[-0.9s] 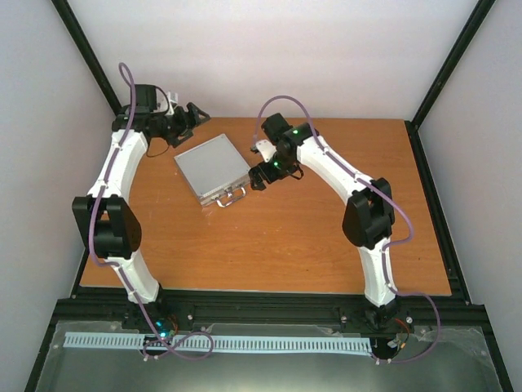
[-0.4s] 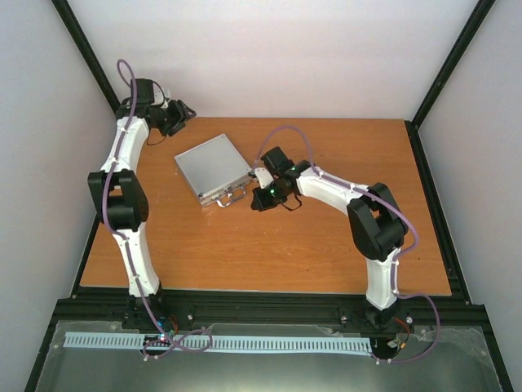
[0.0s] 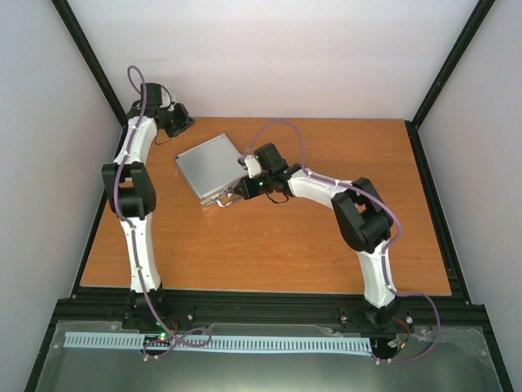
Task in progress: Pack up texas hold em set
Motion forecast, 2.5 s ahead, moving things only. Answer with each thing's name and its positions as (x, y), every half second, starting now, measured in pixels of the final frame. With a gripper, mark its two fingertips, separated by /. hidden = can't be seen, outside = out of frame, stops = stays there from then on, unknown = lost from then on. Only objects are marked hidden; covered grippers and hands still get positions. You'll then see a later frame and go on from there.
robot's left gripper: (193, 122)/(193, 122) (194, 134)/(194, 134) (196, 143)/(196, 143) (197, 143)/(197, 143) (197, 143)/(198, 143) (173, 125)/(193, 110)
robot's right gripper: (235, 192)/(235, 192) (232, 197)/(233, 197) (231, 201)/(231, 201) (229, 199)/(230, 199) (226, 199)/(226, 199) (228, 184)/(250, 174)

